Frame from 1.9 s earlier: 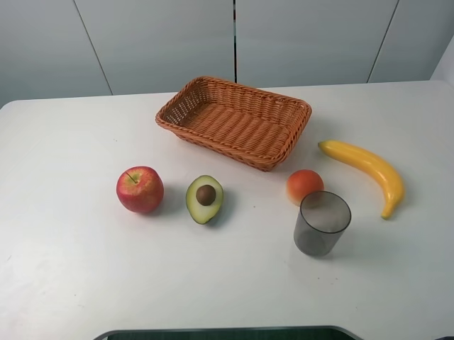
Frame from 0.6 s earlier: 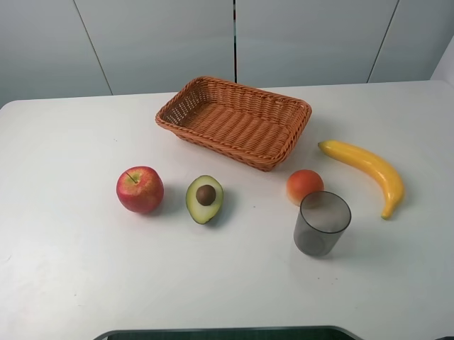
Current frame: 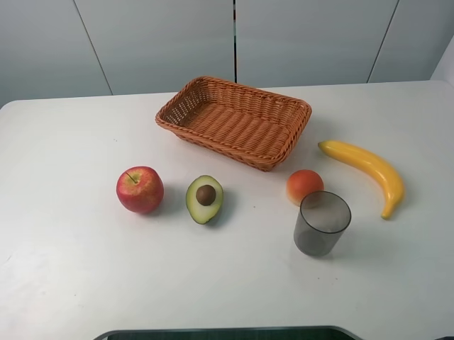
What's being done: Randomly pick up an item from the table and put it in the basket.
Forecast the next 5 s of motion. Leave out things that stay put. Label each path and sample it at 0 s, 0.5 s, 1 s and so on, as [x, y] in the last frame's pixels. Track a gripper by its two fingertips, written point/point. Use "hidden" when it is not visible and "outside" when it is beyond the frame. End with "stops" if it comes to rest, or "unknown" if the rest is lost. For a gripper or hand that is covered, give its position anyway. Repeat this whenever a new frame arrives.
black robot gripper: outside outside outside [263, 160]/[323, 132] [204, 171]/[270, 160] [167, 177]/[235, 177] [158, 186]/[221, 186] [170, 188]/[228, 187] [176, 196]/[230, 193] [179, 201]/[227, 198] [183, 205]/[224, 201]

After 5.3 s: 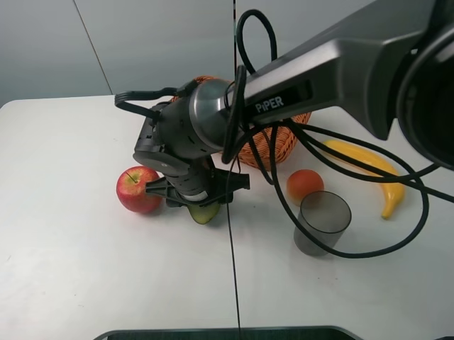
halved avocado with brown pit: [204, 200] [200, 192] [199, 152] [218, 141] [237, 131] [256, 120] [260, 128] [262, 135] stops
black robot gripper: [184, 205]/[223, 201] [180, 199]/[219, 193] [179, 162]/[221, 153] [200, 151]/[238, 142] [220, 139]/[255, 131] [240, 128]/[272, 119] [241, 127]/[287, 121] [263, 130]/[322, 129] [370, 149]/[444, 164] outside outside

